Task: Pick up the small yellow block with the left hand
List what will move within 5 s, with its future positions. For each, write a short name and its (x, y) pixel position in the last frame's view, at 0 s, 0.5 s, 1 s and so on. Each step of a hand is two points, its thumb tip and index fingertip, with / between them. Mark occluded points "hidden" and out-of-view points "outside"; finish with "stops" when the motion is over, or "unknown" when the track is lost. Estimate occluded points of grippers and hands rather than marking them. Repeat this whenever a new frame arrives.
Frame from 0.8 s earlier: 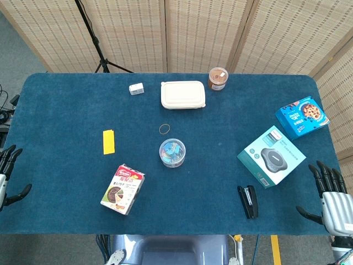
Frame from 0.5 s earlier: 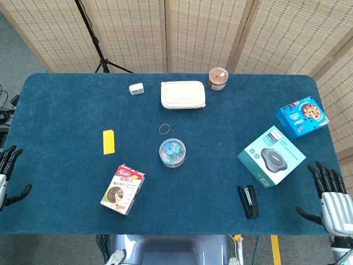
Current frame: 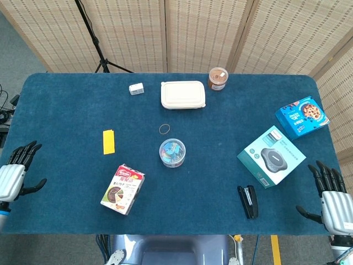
left robot hand: (46, 179)/(41, 145) (72, 163)/(70, 130) (87, 160)/(87, 128) (98, 158)/(100, 127) (102, 157)/(105, 126) (105, 155)/(107, 124) (106, 151)/(109, 123) (104, 154)/(105, 142) (105, 151)/(107, 143) (105, 150)/(108, 145) (105, 151)/(107, 148)

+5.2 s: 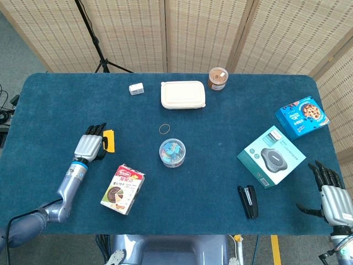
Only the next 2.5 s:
small yellow block: (109, 141) (109, 140) (108, 137) (105, 128) (100, 122) (99, 125)
left robot hand: (105, 151)/(106, 149) (105, 148)/(105, 146) (103, 141)/(104, 138) (98, 127)/(99, 124) (94, 119)/(95, 106) (94, 123)/(95, 92)

